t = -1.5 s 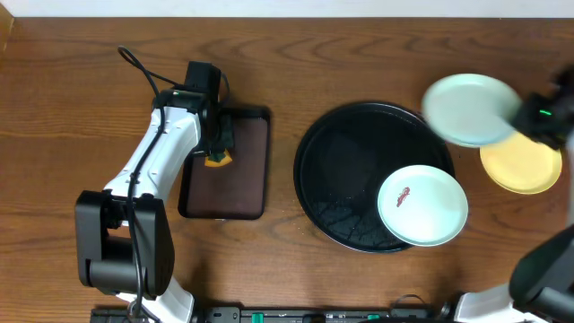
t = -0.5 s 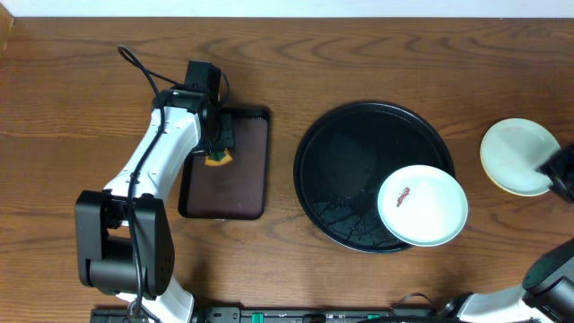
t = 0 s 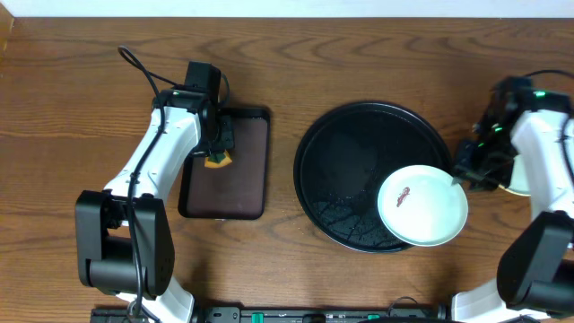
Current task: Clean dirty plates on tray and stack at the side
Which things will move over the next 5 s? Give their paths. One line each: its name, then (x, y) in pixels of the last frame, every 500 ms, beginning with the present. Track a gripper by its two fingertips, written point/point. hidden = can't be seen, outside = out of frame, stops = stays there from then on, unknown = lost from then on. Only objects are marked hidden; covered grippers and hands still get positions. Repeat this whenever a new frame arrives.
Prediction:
pale green plate: (422, 205) (422, 205) (422, 205) (422, 205) (418, 196) (408, 183) (379, 161) (378, 170) stops
green and yellow sponge: (217, 149) (217, 149) (217, 150) (217, 150) (217, 150) (217, 150) (219, 150) (225, 152) (225, 147) (227, 137) (228, 135)
robot's left gripper: (213, 146)/(214, 146) (213, 147)/(214, 147) (213, 147)/(214, 147) (213, 147)/(214, 147) (213, 147)/(214, 147) (213, 147)/(214, 147) (214, 146)/(216, 146) (221, 151)/(223, 151) (222, 134)/(223, 134) stops
robot's right gripper: (455, 184)/(468, 190) (461, 208)/(475, 213) (464, 219)/(470, 223) (459, 225)/(466, 229) (458, 231)/(460, 232) (450, 182)/(450, 182) (419, 165)/(419, 165) (416, 178)/(418, 179) (418, 160)/(432, 163) (417, 177)/(424, 179) (420, 177)/(420, 177)

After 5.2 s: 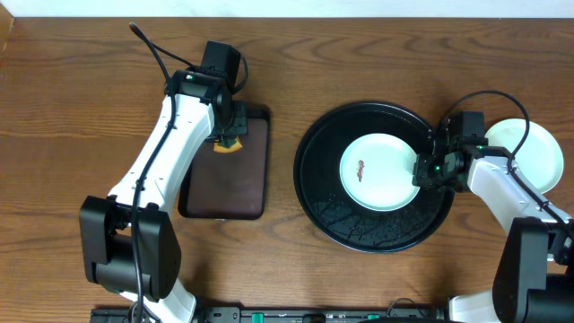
pale green plate: (380, 172) (380, 172) (380, 171) (379, 172) (378, 172) (376, 173) (376, 173) (375, 173) (375, 172) (380, 162) (390, 140)
green and yellow sponge: (228, 135) (229, 129) (286, 129) (345, 153) (360, 166) (361, 168) (363, 176) (372, 142) (295, 123) (228, 132) (222, 138)
robot's left gripper: (223, 129)/(224, 129) (223, 116)/(224, 117) (278, 121)/(280, 121) (357, 151)/(358, 152) (355, 157)/(356, 158) (352, 161)/(353, 162) (356, 168)/(357, 168) (390, 168)/(391, 168) (289, 104)/(291, 104) (210, 138)/(212, 138) (212, 137)/(214, 137)
robot's right gripper: (420, 176)/(420, 176) (420, 175)/(420, 175) (420, 174)/(420, 174) (420, 176)/(420, 176) (417, 176)/(417, 176) (415, 176)/(415, 176) (415, 176)/(415, 176) (415, 176)/(415, 176) (411, 175)/(419, 177) (412, 179)/(412, 179) (435, 140)/(435, 140)

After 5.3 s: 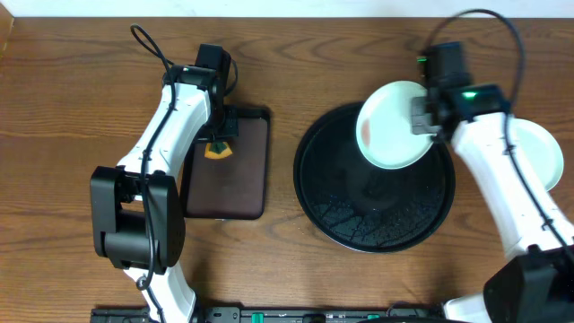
pale green plate: (396, 125) (360, 112) (360, 114) (360, 120) (413, 117) (508, 123) (538, 145) (522, 156) stops
robot's left gripper: (214, 137)/(215, 137) (216, 132)/(217, 131) (210, 139)/(226, 139) (202, 139)/(234, 139) stops
robot's right gripper: (434, 112)/(434, 112) (376, 104)/(376, 104) (378, 101)/(378, 101) (402, 100)/(402, 100) (436, 103)/(436, 103) outside outside (492, 118)/(511, 129) (381, 122)/(420, 115) (370, 126)/(409, 117) (371, 125)/(410, 115)

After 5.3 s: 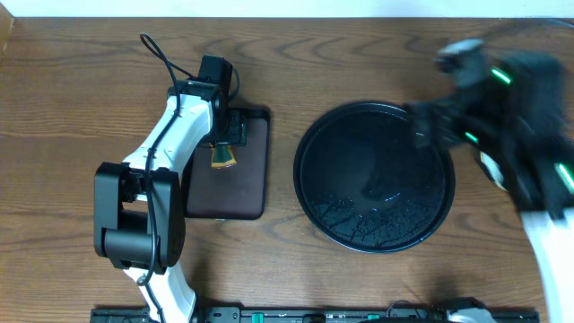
robot's left gripper: (201, 139)/(234, 139) (202, 139)/(234, 139) (201, 139)/(234, 139) (201, 139)/(234, 139) (201, 139)/(234, 139) (201, 139)/(234, 139) (201, 139)/(234, 139) (201, 139)/(234, 139) (133, 98)/(180, 92) (93, 199)/(146, 189) (108, 179)/(155, 170)
robot's right gripper: (408, 103)/(463, 85) (487, 159)/(570, 158) (451, 170)/(518, 169) (430, 177)/(486, 175) (424, 184)/(477, 181) (434, 181)/(485, 185) stops

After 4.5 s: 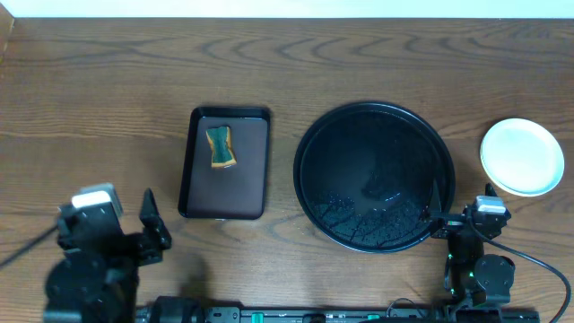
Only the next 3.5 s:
robot's left gripper: (96, 202)/(148, 192) (109, 178)/(155, 169) (142, 178)/(177, 169) (163, 187)/(198, 181) (166, 185)/(204, 183) stops

